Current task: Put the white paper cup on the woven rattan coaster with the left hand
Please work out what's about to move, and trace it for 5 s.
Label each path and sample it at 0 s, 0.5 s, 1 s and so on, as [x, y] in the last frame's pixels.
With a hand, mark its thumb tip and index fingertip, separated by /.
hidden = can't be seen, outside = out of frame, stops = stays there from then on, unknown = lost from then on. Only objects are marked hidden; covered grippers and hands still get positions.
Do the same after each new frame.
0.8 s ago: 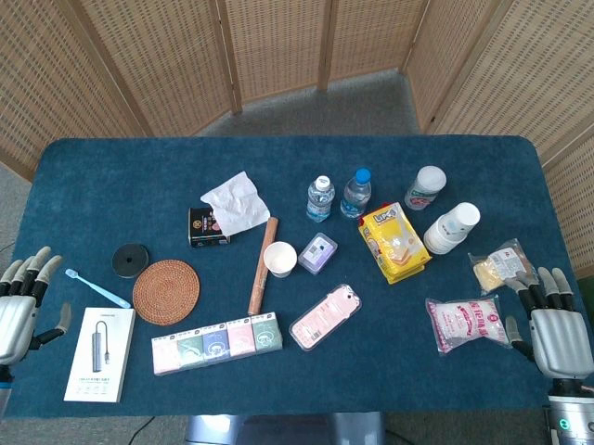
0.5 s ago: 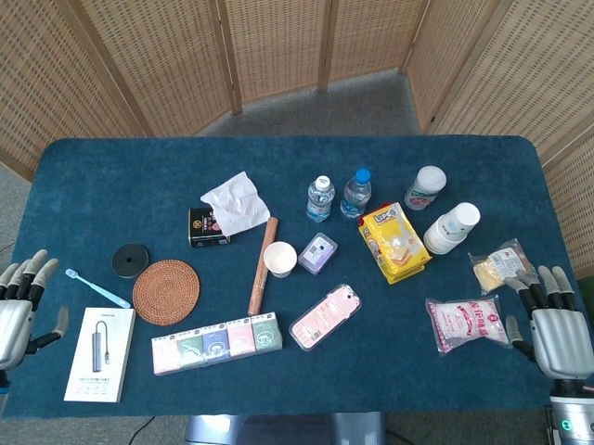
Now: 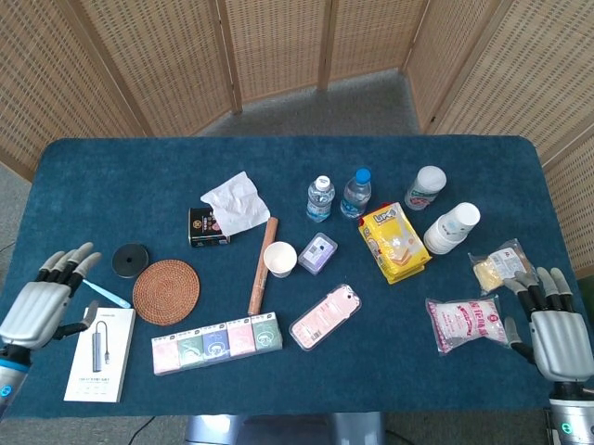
white paper cup: [280, 260] [280, 260] [280, 260] [280, 260] [281, 263] [281, 265] [248, 252] [181, 272] [150, 286] [156, 288] [156, 287]
left hand: [95, 303]/[99, 254] [191, 297]/[209, 251] [251, 290]/[275, 246] [279, 280]/[305, 239] [276, 279]/[302, 245] [273, 280]/[297, 250] [240, 266]/[265, 234] [171, 289]/[199, 254] [142, 303]/[169, 269] [151, 306]/[176, 272] [141, 292]/[160, 248]
right hand: [508, 319]/[505, 281] [525, 324]/[524, 286] [542, 330]/[543, 291] [558, 336]/[562, 296] [562, 338]/[565, 299] [559, 338]/[562, 299] [541, 328]/[543, 292] [516, 321]/[514, 283] [508, 320]/[506, 282] [517, 322]/[515, 284] [522, 317]/[523, 277]

